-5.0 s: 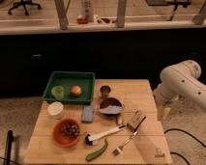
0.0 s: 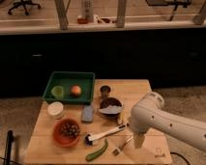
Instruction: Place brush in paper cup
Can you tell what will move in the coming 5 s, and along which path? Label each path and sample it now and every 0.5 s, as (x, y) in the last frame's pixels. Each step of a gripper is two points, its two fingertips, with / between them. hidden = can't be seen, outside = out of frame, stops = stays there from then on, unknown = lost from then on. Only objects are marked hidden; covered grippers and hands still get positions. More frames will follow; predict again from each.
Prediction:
robot's right gripper: (137, 147)/(129, 121) (135, 149)/(127, 124) (133, 151)/(125, 126) (131, 152)/(123, 127) (129, 152)/(121, 128) (122, 154)/(112, 129) (117, 151)/(105, 128) (114, 148)/(102, 126) (113, 144)/(101, 125) (108, 138)/(103, 130) (107, 135)/(106, 134)

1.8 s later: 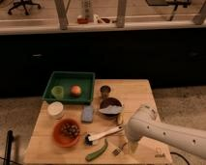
white dish brush with dark bristles: (105, 134) (105, 134) (105, 134) (105, 134) (105, 134) (106, 135) (106, 135) (108, 132) (107, 130) (106, 128) (105, 127)
robot's right gripper: (131, 152)/(123, 128) (126, 153)/(116, 128) (119, 153)/(107, 129) (115, 149)/(103, 127) (113, 146)/(101, 125) (110, 141)/(102, 128) (107, 136)/(105, 134) (109, 133)/(108, 132) (110, 131)/(109, 129) (113, 134)/(105, 122) (110, 129)/(105, 122)

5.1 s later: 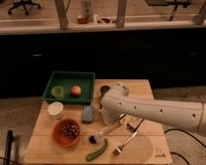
white dish brush with dark bristles: (107, 129) (108, 132) (108, 132) (108, 132) (108, 132) (108, 132) (107, 132) (107, 131) (106, 129) (105, 128) (104, 126)
robot's right gripper: (109, 127)/(105, 122) (110, 128)/(105, 122) (115, 137)/(103, 119) (116, 138)/(102, 119) (115, 139)/(101, 121) (113, 140)/(103, 126) (109, 134)/(107, 130) (108, 131)/(107, 130) (107, 129)/(106, 128) (108, 128)/(107, 127) (108, 125)/(107, 124)

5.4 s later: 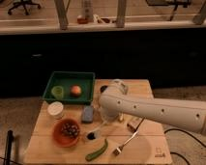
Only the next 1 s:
white dish brush with dark bristles: (103, 124) (100, 122) (98, 121)
robot's right gripper: (106, 123)/(105, 122) (103, 122)/(100, 118) (98, 119)/(97, 117)

